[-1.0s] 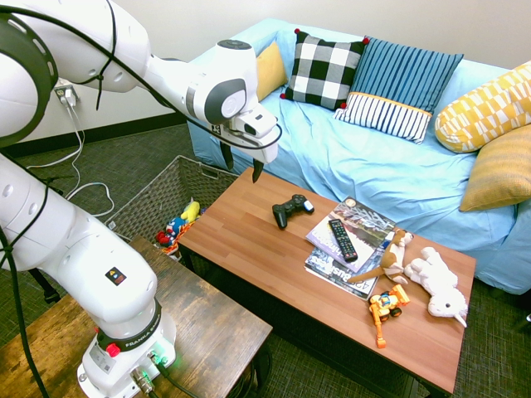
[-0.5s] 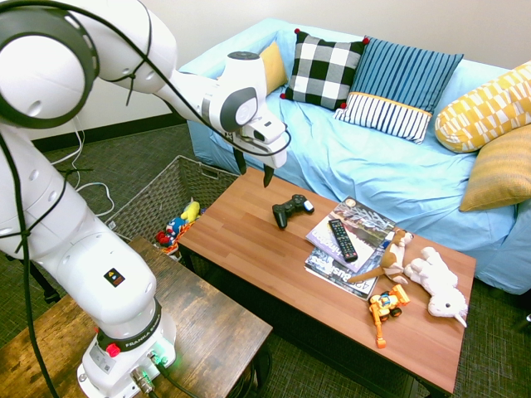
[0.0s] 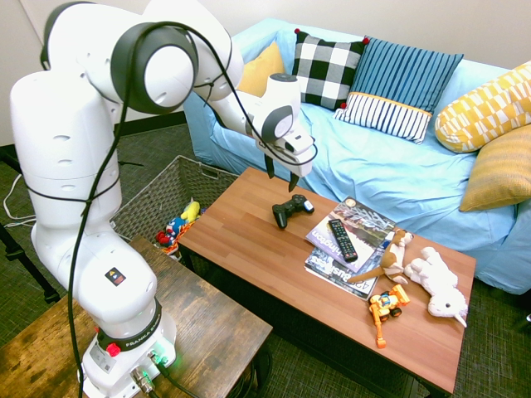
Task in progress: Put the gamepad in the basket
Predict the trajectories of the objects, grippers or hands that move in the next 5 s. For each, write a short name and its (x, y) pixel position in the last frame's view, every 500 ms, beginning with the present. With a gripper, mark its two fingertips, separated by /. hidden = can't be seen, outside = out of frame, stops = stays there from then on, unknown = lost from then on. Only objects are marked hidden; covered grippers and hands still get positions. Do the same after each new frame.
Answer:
black gamepad: (292, 210) (292, 210) (292, 210) (292, 210) (290, 209) (288, 207) (273, 185) (233, 175) (191, 168) (179, 181) (173, 197)
gripper: (289, 188)/(272, 176) (296, 195)/(280, 183) (301, 204)/(286, 192) (301, 211)/(286, 200) (299, 212)/(285, 200) (296, 210)/(286, 201) (288, 192)/(278, 183) (237, 157)/(226, 151) (196, 164)/(185, 159) (186, 178)/(176, 173) (177, 204)/(167, 198)

